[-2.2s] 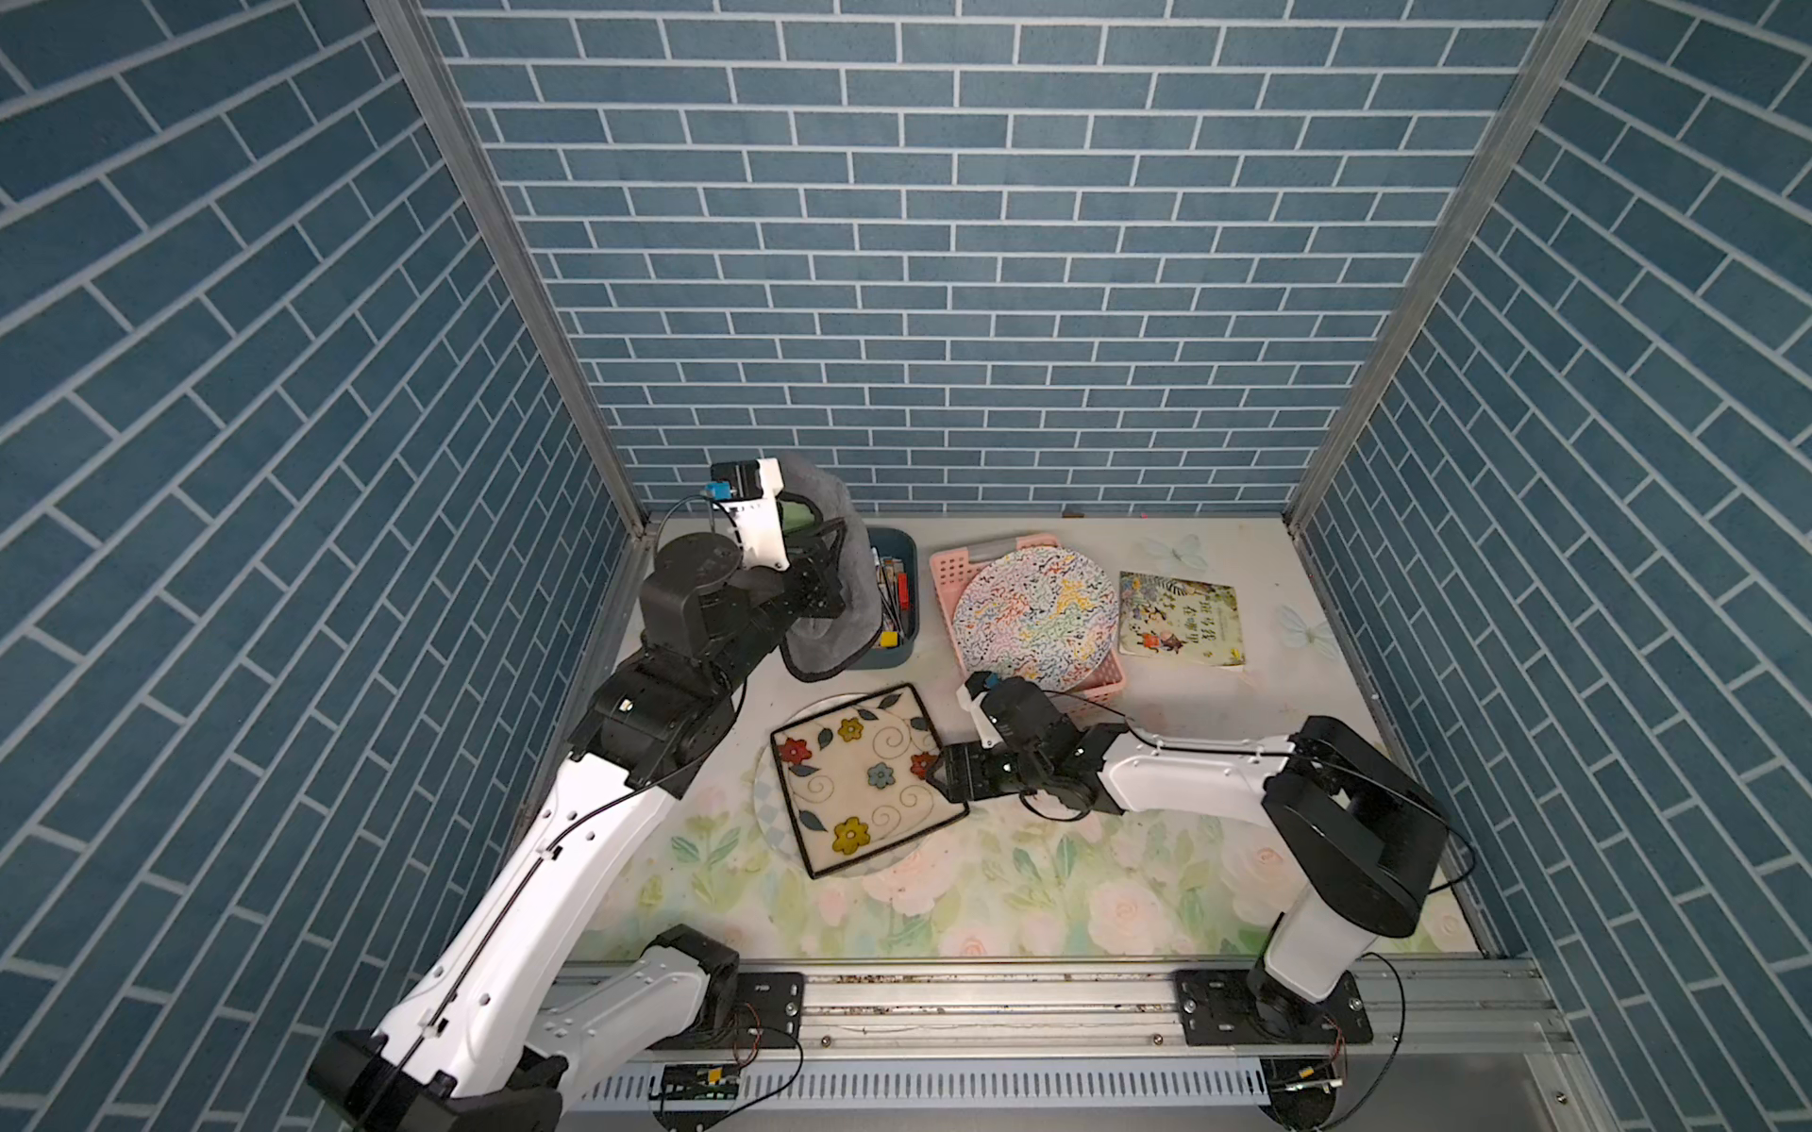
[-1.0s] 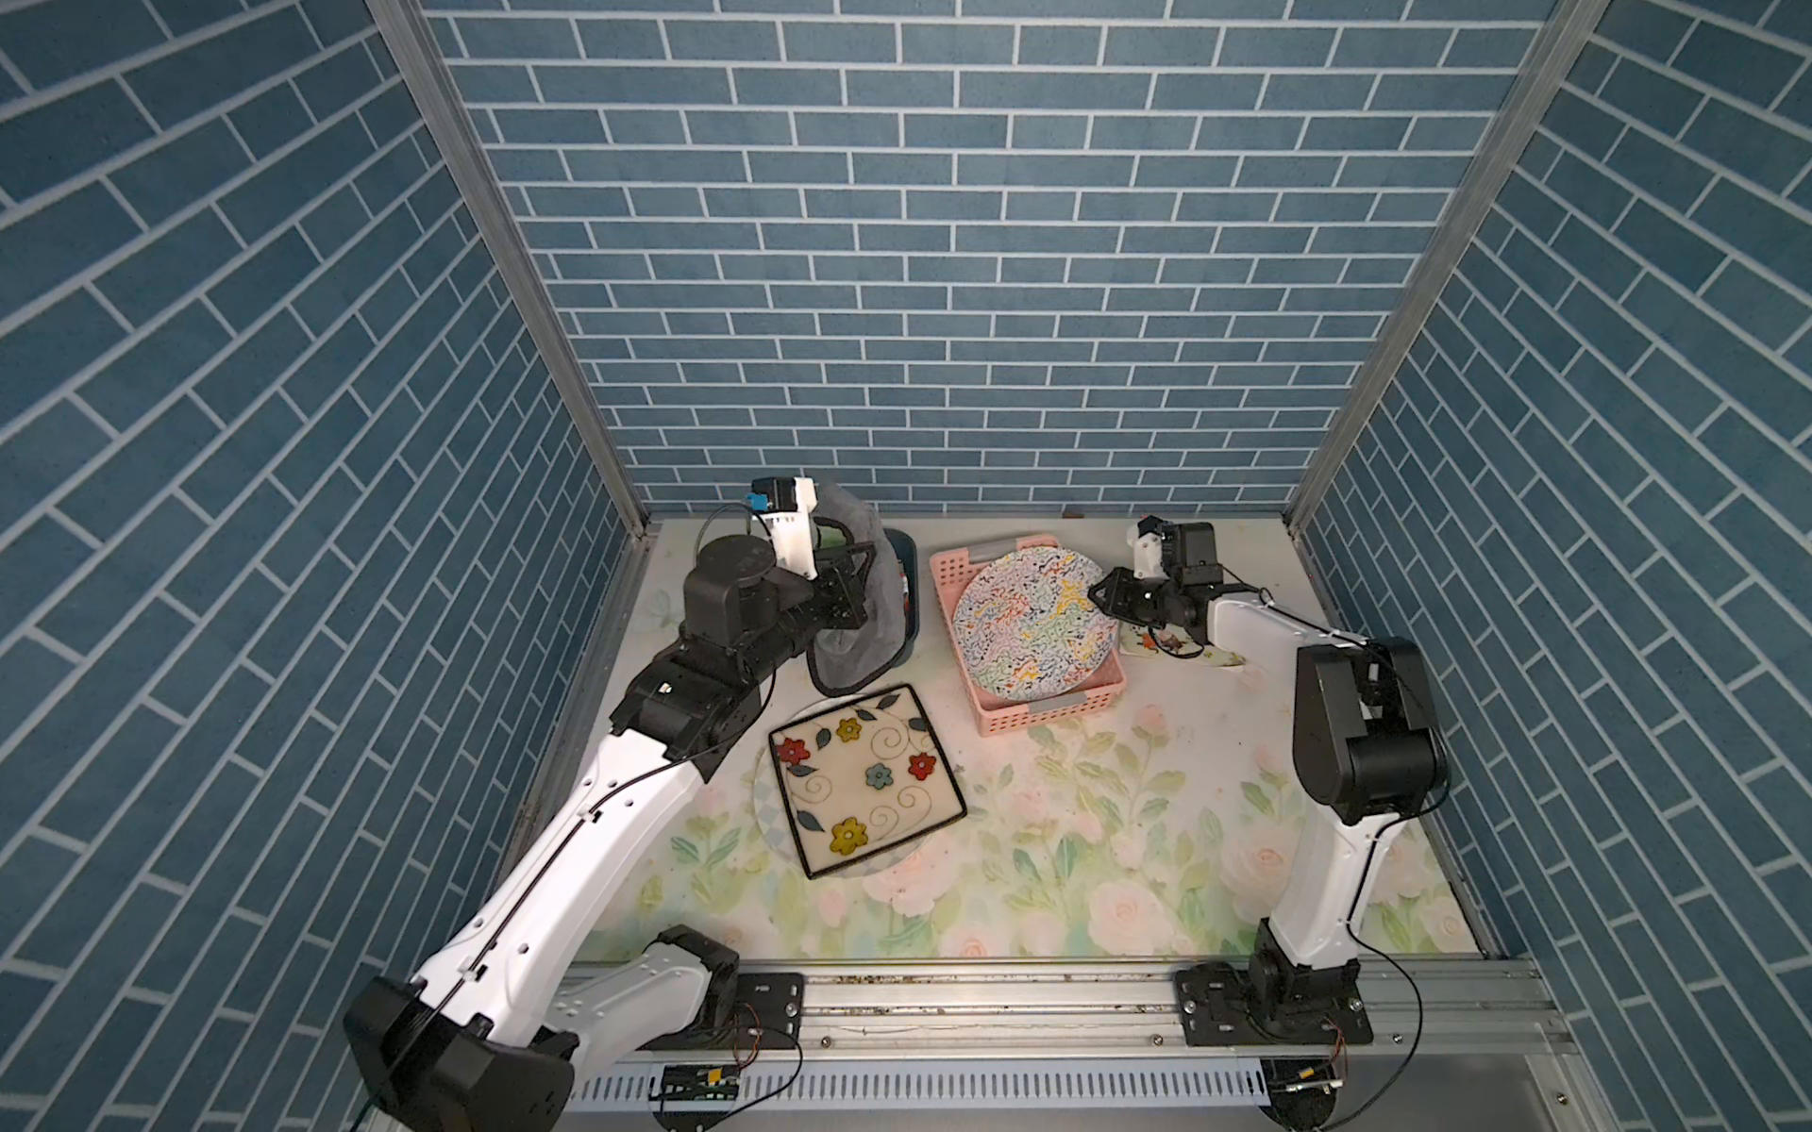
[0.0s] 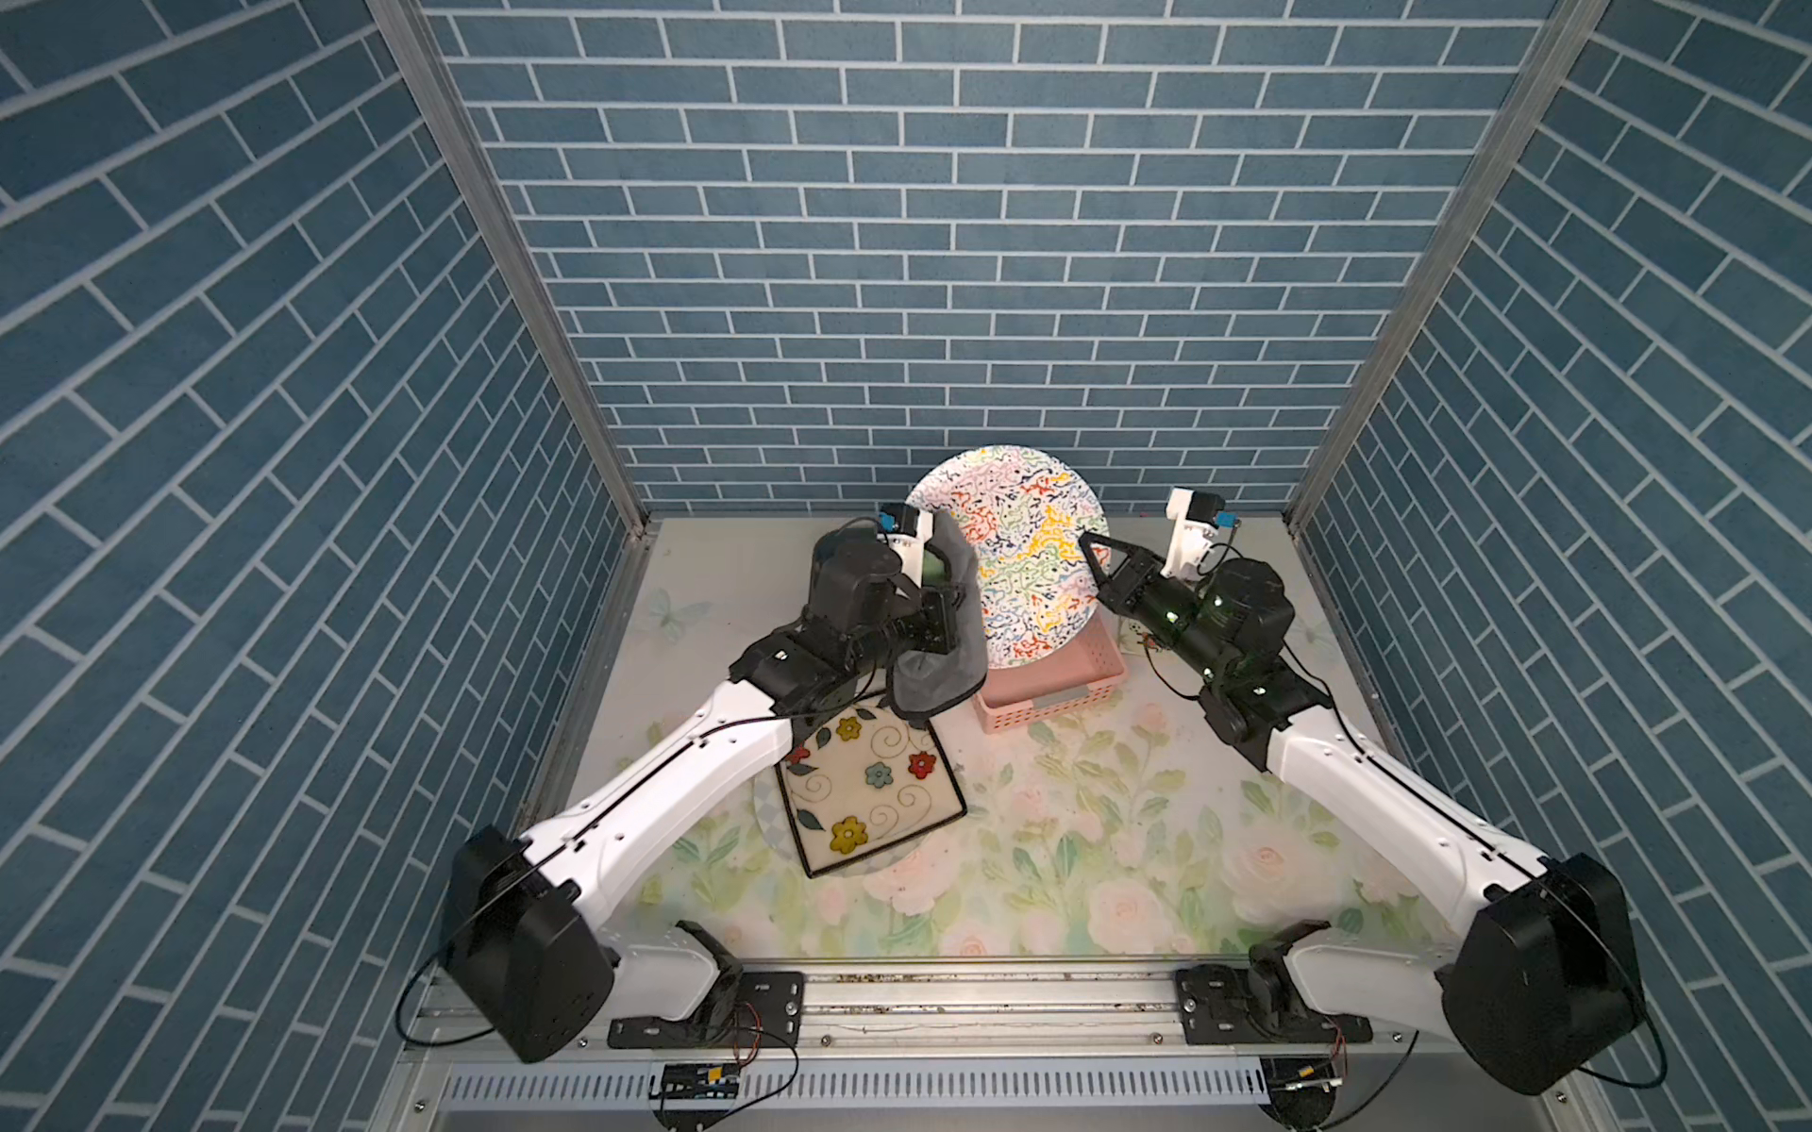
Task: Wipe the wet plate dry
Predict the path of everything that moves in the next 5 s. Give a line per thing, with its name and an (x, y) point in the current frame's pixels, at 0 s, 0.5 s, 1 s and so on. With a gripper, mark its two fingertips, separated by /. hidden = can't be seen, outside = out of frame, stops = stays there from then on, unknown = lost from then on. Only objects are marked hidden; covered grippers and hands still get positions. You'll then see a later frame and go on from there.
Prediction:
round multicolored patterned plate: (1008, 555) (948, 572) (940, 549) (898, 586) (903, 589) (914, 586) (955, 562) (999, 537) (1006, 530) (1014, 532) (1061, 489)
gray and green cloth: (934, 611) (999, 628) (980, 589) (951, 538) (892, 529) (910, 542) (929, 565) (910, 578) (931, 571) (961, 539) (868, 486)
left gripper: (960, 586)/(965, 594) (1025, 603)/(1030, 611) (999, 558)/(1008, 566) (962, 504)/(971, 512) (900, 492)/(909, 501) (921, 506)/(930, 515) (946, 531)/(955, 540) (927, 544)/(935, 552) (948, 542)/(956, 550) (983, 511)/(992, 520) (864, 441)/(873, 450)
right gripper: (1082, 535)/(1084, 543) (1033, 555)/(1036, 563) (1022, 538)/(1025, 546) (997, 555)/(999, 563) (982, 555)/(985, 563) (990, 551)/(993, 560) (1031, 534)/(1034, 543) (1076, 518)/(1078, 527) (1082, 515)/(1085, 524) (1088, 521)/(1092, 529) (1161, 499)/(1168, 503)

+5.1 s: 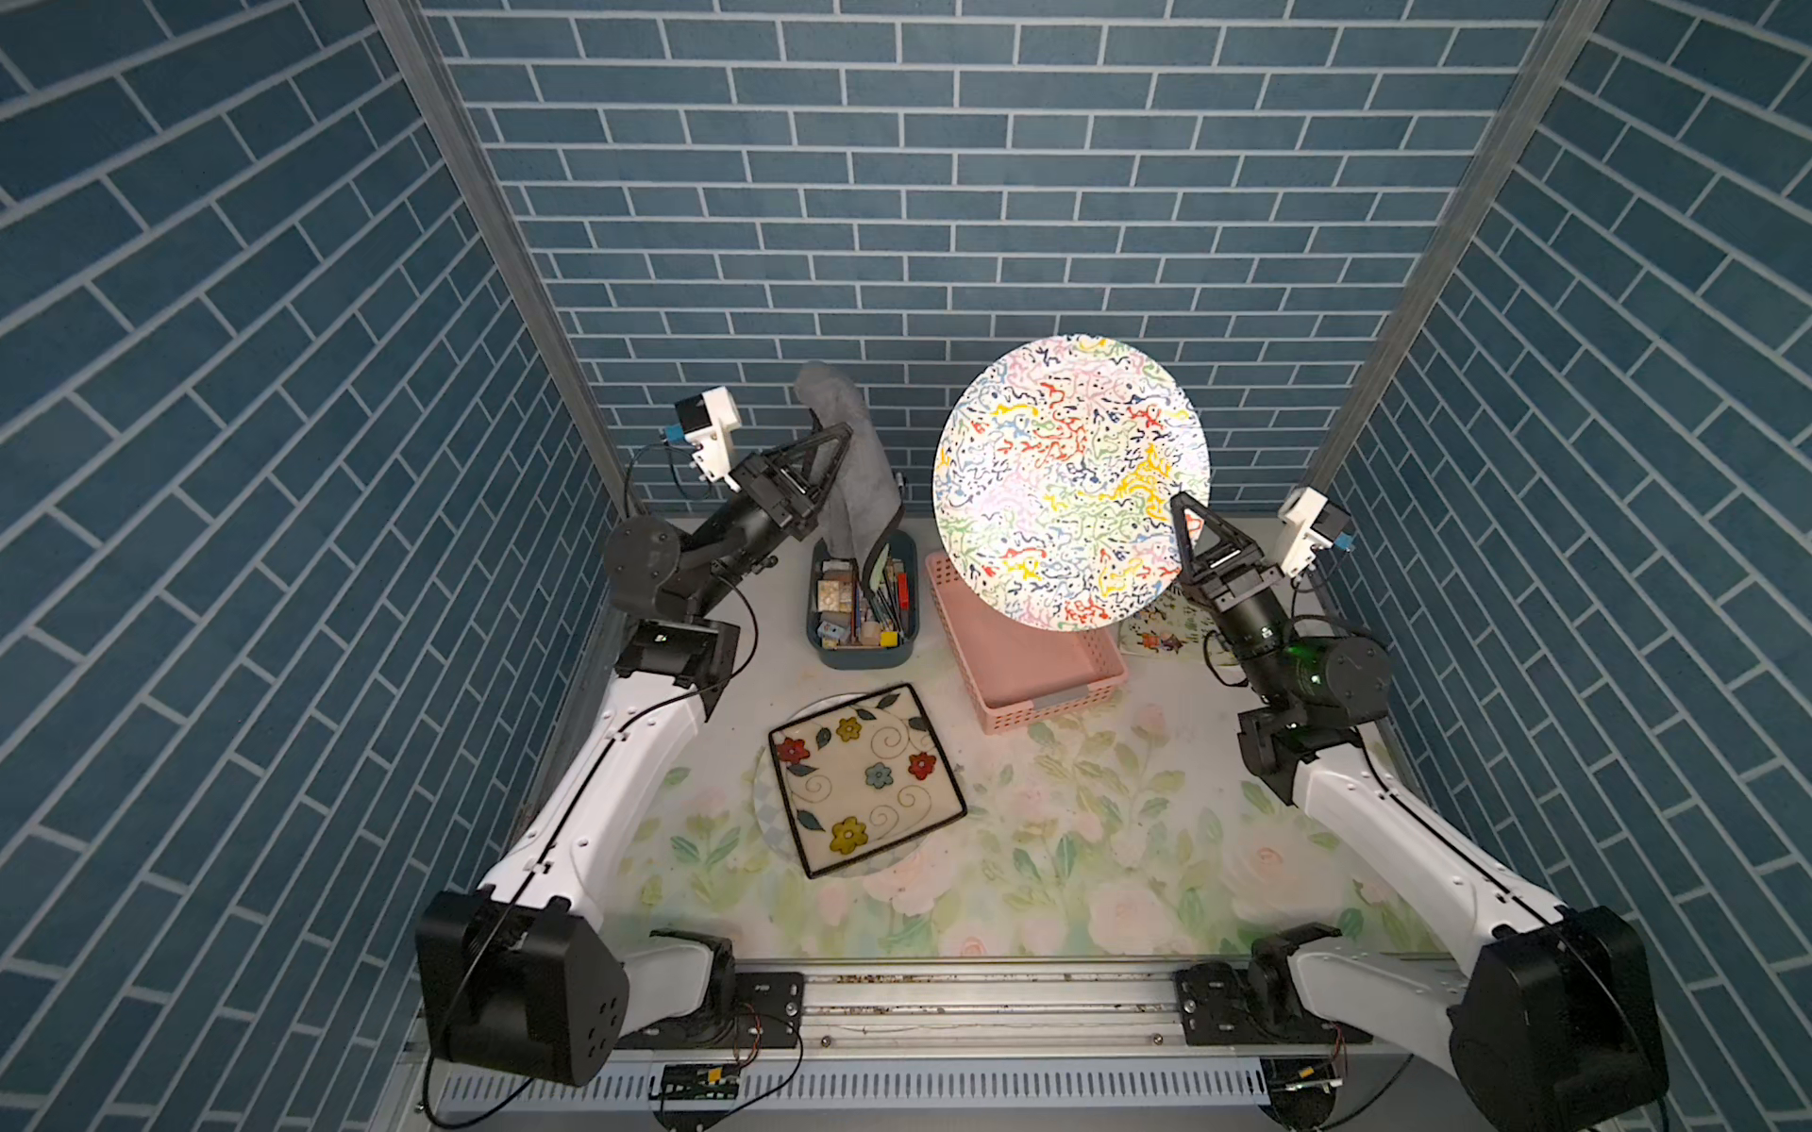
round multicolored patterned plate: (1070, 481) (957, 487) (943, 470) (948, 452) (1022, 447) (976, 497) (907, 553) (926, 534) (933, 541) (955, 545) (1046, 487)
gray and green cloth: (849, 475) hidden hidden hidden (811, 489) (799, 485) (860, 504) (930, 541) (938, 553) (933, 554) (885, 535)
left gripper: (841, 427)/(849, 436) (912, 453)/(920, 461) (934, 474)/(943, 483) (936, 477)/(945, 485) (799, 416)/(810, 425) (794, 431)/(804, 440) (873, 460)/(882, 469) (958, 513)/(967, 522) (966, 528)/(975, 536) (957, 527)/(966, 536) (890, 493)/(899, 502)
right gripper: (1175, 495)/(1183, 498) (1067, 478)/(1073, 484) (1060, 459)/(1065, 464) (1067, 443)/(1073, 448) (1127, 457)/(1135, 462) (1073, 491)/(1079, 498) (994, 524)/(997, 533) (1014, 510)/(1016, 519) (1018, 517)/(1021, 525) (1038, 523)/(1042, 531) (1146, 494)/(1154, 499)

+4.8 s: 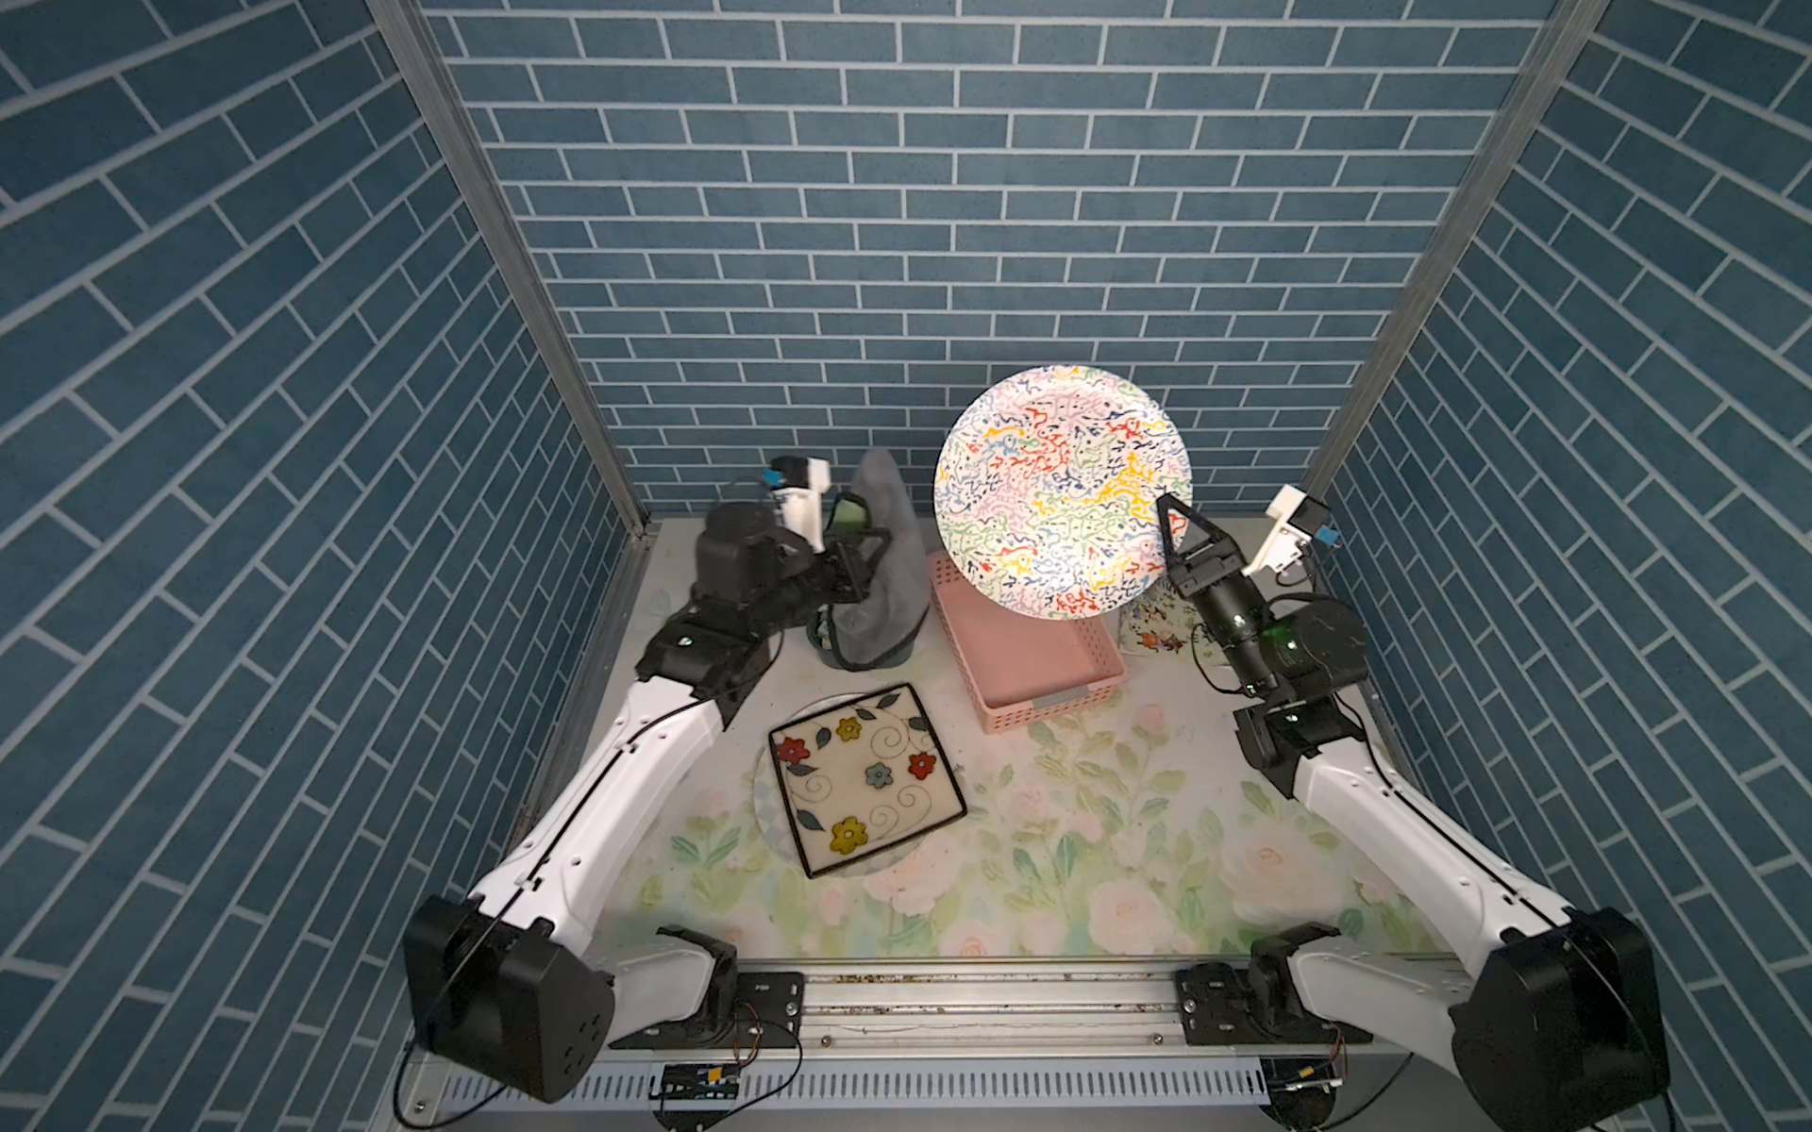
round multicolored patterned plate: (1062, 490) (1022, 484) (1008, 413) (959, 524) (948, 593) (909, 696) (860, 748) (847, 773) stops
gray and green cloth: (875, 563) (900, 492) (977, 552) (874, 422) (795, 481) (793, 558) (806, 576) (813, 583) (792, 588) (755, 597) (737, 603)
left gripper: (883, 532)/(892, 541) (900, 436)/(909, 444) (968, 501)/(977, 509) (862, 400)/(871, 408) (805, 437)/(815, 445) (801, 498)/(810, 507) (819, 520)/(828, 528) (824, 526)/(832, 535) (803, 530)/(811, 538) (764, 536)/(772, 545) (733, 522)/(756, 541)
right gripper: (1158, 495)/(1167, 501) (1127, 492)/(1135, 495) (1121, 416)/(1130, 419) (1067, 506)/(1075, 512) (1042, 564)/(1047, 572) (982, 645)/(985, 654) (921, 685)/(924, 693) (902, 709)/(906, 718) (910, 696)/(918, 712) (918, 665)/(931, 693) (974, 632)/(994, 659)

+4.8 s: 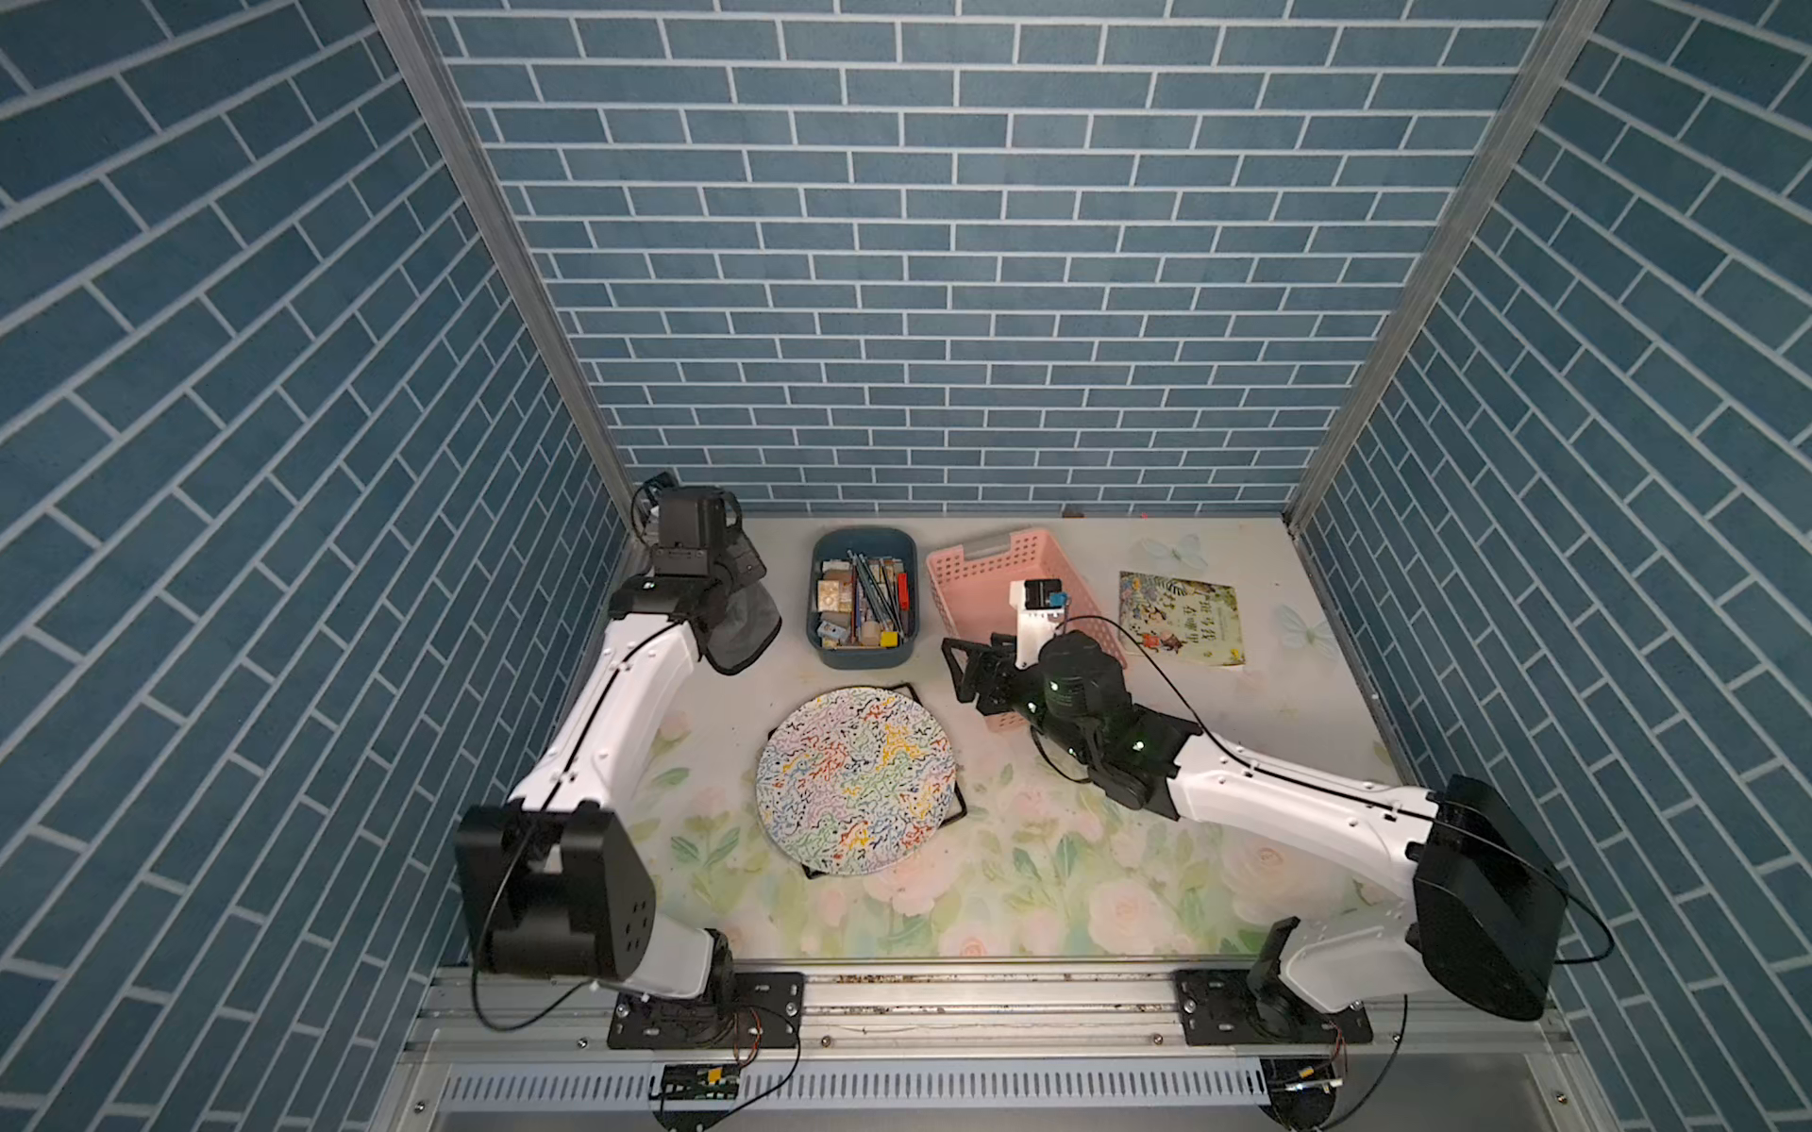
left gripper: (733, 532)/(747, 546) (733, 508)/(770, 534) (729, 557)/(769, 583) (724, 607)/(763, 630) (716, 617)/(760, 636) (698, 647)/(748, 650) (696, 674)/(755, 674) (698, 655)/(766, 655) (690, 653)/(768, 653) (685, 671)/(770, 671) (685, 671)/(770, 671)
right gripper: (943, 640)/(963, 665) (1022, 621)/(1041, 649) (1147, 657)/(1173, 654) (1221, 675)/(1250, 646) (1216, 659)/(1248, 635) (1205, 664)/(1254, 656) (1212, 661)/(1267, 659) stops

